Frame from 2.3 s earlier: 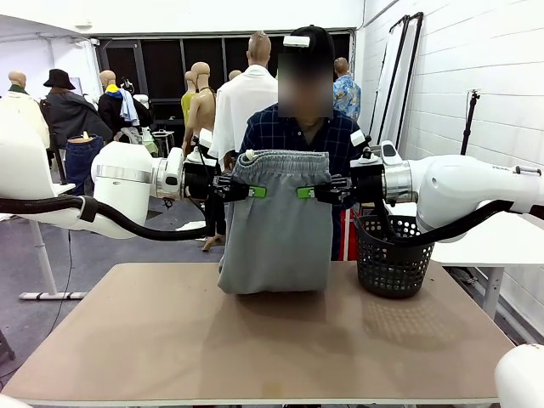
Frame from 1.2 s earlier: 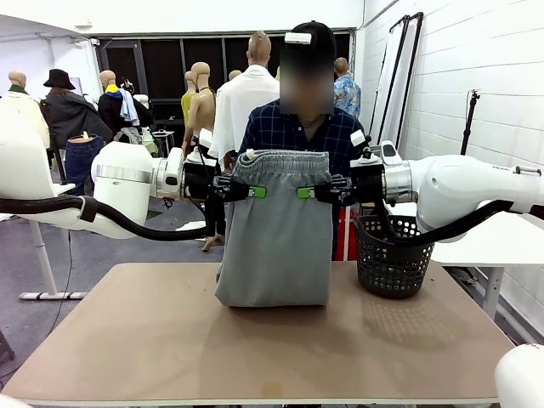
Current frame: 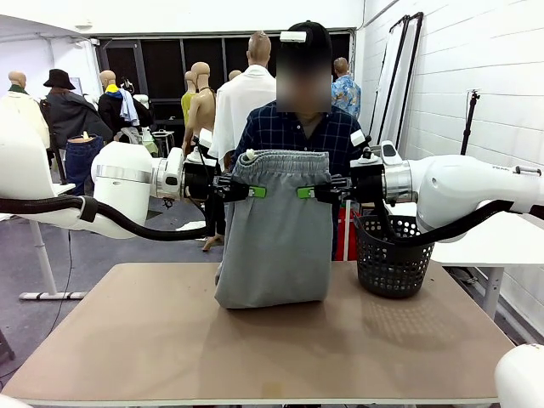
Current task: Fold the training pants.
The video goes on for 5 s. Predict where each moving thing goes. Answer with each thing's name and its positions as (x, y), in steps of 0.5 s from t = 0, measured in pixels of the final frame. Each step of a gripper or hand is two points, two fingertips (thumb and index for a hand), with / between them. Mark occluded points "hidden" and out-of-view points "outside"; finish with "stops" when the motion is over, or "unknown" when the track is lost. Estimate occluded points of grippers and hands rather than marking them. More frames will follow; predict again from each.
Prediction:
hand on the left: outside outside outside outside outside outside (241, 145)/(246, 150) (243, 145)/(245, 149) (258, 140)/(252, 139) (289, 144)/(277, 162) (287, 153)/(283, 164)
hand on the right: outside outside outside outside outside outside (316, 147)/(307, 150) (304, 149)/(298, 152) (302, 155)/(303, 176) (303, 155)/(303, 173) (298, 154)/(297, 171)

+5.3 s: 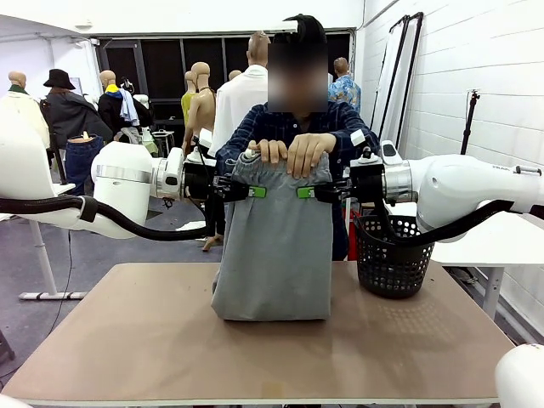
hand on the right: (292, 154)/(289, 173) (290, 155)/(287, 173) (331, 114)/(335, 96) outside outside outside (346, 257)/(351, 262) stops
robot's left gripper: (265, 192)/(265, 192) (265, 192)/(265, 192) (265, 192)/(265, 191) (265, 192)/(265, 191) (265, 192)/(265, 191) (265, 192)/(265, 191) (267, 194)/(267, 193) (264, 200)/(265, 190) (258, 201)/(260, 187) (256, 200)/(257, 185) (250, 194)/(250, 179)
robot's right gripper: (299, 191)/(298, 192) (299, 191)/(298, 192) (299, 191)/(298, 192) (299, 191)/(298, 192) (299, 191)/(298, 192) (299, 191)/(298, 192) (299, 191)/(299, 193) (303, 189)/(300, 196) (307, 187)/(304, 198) (308, 187)/(304, 197) (317, 185)/(312, 196)

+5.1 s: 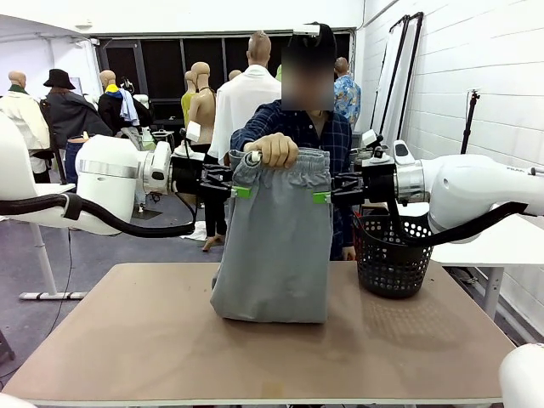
hand on the left: (297, 152)/(287, 167) (297, 153)/(289, 168) (298, 155)/(290, 169) (300, 154)/(292, 169) (301, 153)/(294, 168) (303, 153)/(296, 168) (303, 154)/(297, 169) (305, 154)/(298, 168) stops
robot's left gripper: (248, 194)/(248, 179) (237, 201)/(234, 187) (230, 199)/(226, 186) (230, 196)/(225, 184) (234, 198)/(229, 186) (240, 198)/(237, 185) (248, 202)/(246, 189) (250, 200)/(247, 187) (246, 188)/(240, 174) (250, 191)/(243, 176) (254, 194)/(250, 179)
robot's right gripper: (319, 185)/(314, 197) (329, 184)/(323, 196) (331, 182)/(324, 193) (333, 180)/(324, 190) (338, 180)/(328, 190) (338, 180)/(328, 190) (337, 181)/(327, 191) (336, 182)/(326, 191) (335, 183)/(325, 193) (331, 184)/(322, 193) (322, 192)/(319, 199)

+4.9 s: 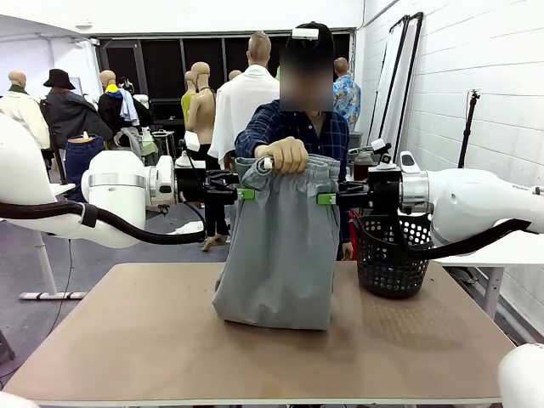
robot's left gripper: (254, 193)/(249, 179) (252, 199)/(252, 183) (248, 205)/(253, 191) (253, 204)/(255, 190) (262, 201)/(262, 188) (272, 197)/(272, 186) (280, 200)/(278, 188) (285, 188)/(282, 180) (280, 188)/(279, 186) (277, 196)/(277, 195) (277, 198)/(277, 197)
robot's right gripper: (323, 190)/(318, 197) (321, 198)/(322, 206) (321, 197)/(322, 205) (316, 193)/(315, 202) (311, 192)/(309, 201) (312, 193)/(307, 202) (310, 189)/(304, 197) (307, 191)/(303, 197) (305, 191)/(303, 192) (302, 200)/(301, 200) (302, 200)/(302, 201)

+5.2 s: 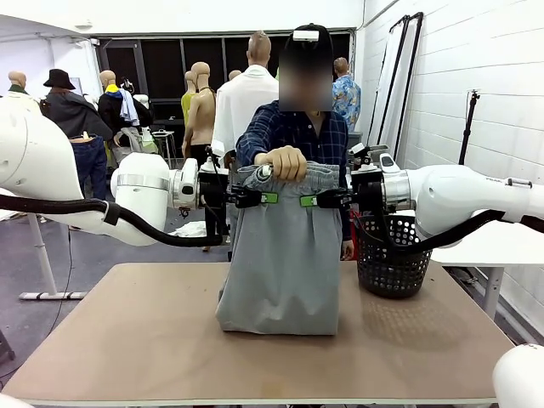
gray training pants: (283, 249) (283, 249) (283, 249) (283, 249) (283, 249) (282, 252) (281, 255) (279, 259) (278, 265) (276, 255) (276, 244)
black perforated plastic basket: (394, 254) (394, 254) (394, 254) (394, 254) (394, 254) (394, 254) (394, 254) (391, 254) (385, 245) (404, 210) (422, 194)
hand on the left: (305, 164)/(299, 181) (305, 155)/(312, 153) (309, 147)/(294, 160) outside outside outside outside outside outside outside outside
robot's left gripper: (277, 198)/(277, 197) (277, 198)/(277, 197) (277, 198)/(277, 197) (277, 198)/(277, 197) (277, 198)/(277, 197) (277, 198)/(277, 197) (276, 199)/(276, 198) (270, 211)/(270, 210) (267, 220)/(267, 219) (269, 205)/(269, 205) (276, 184)/(276, 184)
robot's right gripper: (302, 200)/(302, 201) (302, 201)/(302, 201) (302, 201)/(302, 201) (302, 201)/(302, 201) (302, 201)/(302, 201) (302, 201)/(302, 201) (302, 202)/(301, 203) (297, 214)/(296, 214) (294, 221)/(294, 221) (290, 206)/(289, 206) (283, 184)/(283, 185)

